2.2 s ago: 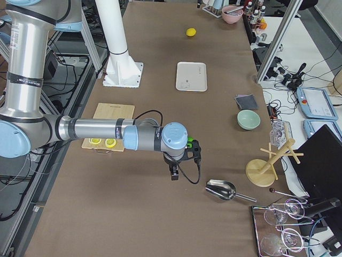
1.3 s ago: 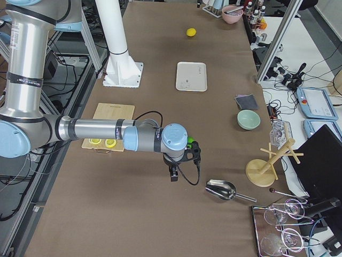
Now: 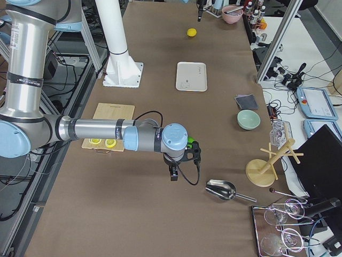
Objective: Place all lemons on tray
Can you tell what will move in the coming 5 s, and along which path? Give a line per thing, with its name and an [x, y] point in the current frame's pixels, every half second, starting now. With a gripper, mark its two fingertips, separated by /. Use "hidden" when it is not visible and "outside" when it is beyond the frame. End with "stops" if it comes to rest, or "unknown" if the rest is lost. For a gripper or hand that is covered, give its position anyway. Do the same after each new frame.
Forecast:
yellow lemon: [191, 33] [191, 33] [191, 33] [191, 33] [191, 33] [191, 33] [191, 33] [192, 34] [192, 34] [190, 40] [186, 50]
robot's left gripper: [198, 18]/[198, 22] [195, 24]/[195, 29] [192, 24]/[192, 30] [191, 25]/[192, 31] [191, 27]/[192, 32] [190, 29]/[192, 34] [190, 30]/[192, 35] [188, 33]/[190, 38] [188, 34]/[189, 38] [189, 37]/[191, 41] [181, 51]/[184, 55]

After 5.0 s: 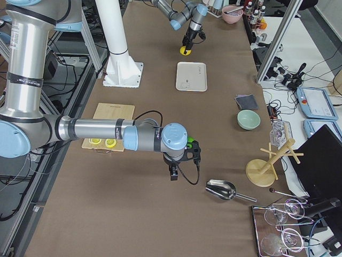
yellow lemon: [185, 51] [184, 59] [183, 66] [185, 69] stops
robot's left gripper: [181, 51]/[183, 55] [180, 60]/[182, 64] [179, 60]/[183, 65] [188, 54]/[192, 58] [202, 38]/[206, 42] [207, 25]/[208, 29] [207, 17]/[206, 21] [206, 14]/[205, 18] stops
robot's right gripper: [171, 156]/[173, 175] [171, 156]/[173, 175] [171, 156]/[173, 175] [172, 154]/[173, 173] [174, 145]/[175, 164] [174, 134]/[174, 151] [176, 131]/[173, 146] [179, 132]/[176, 145] [189, 130]/[185, 142] [192, 132]/[187, 144] [192, 137]/[187, 148]

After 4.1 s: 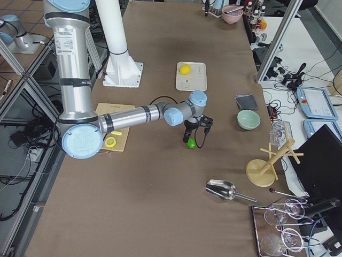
green lemon: [191, 142] [191, 142] [191, 142] [191, 137] [194, 114] [188, 92] [184, 79] [184, 77] [184, 76] hidden [186, 80]
robot's left gripper: [206, 14]/[205, 17] [206, 14]/[205, 17] [205, 14]/[205, 17] [205, 14]/[204, 18] [205, 14]/[204, 17] [205, 14]/[204, 18] [205, 14]/[204, 18] [205, 14]/[204, 18] [205, 14]/[204, 17] [205, 13]/[204, 16] [206, 5]/[204, 9]
robot's right gripper: [189, 130]/[185, 142] [192, 133]/[187, 144] [192, 137]/[187, 148] [190, 136]/[187, 142] [193, 111]/[190, 117] [186, 84]/[186, 90] [182, 75]/[183, 81] [184, 71]/[185, 78] [188, 71]/[190, 79] [192, 88]/[195, 98] [194, 116]/[199, 127]

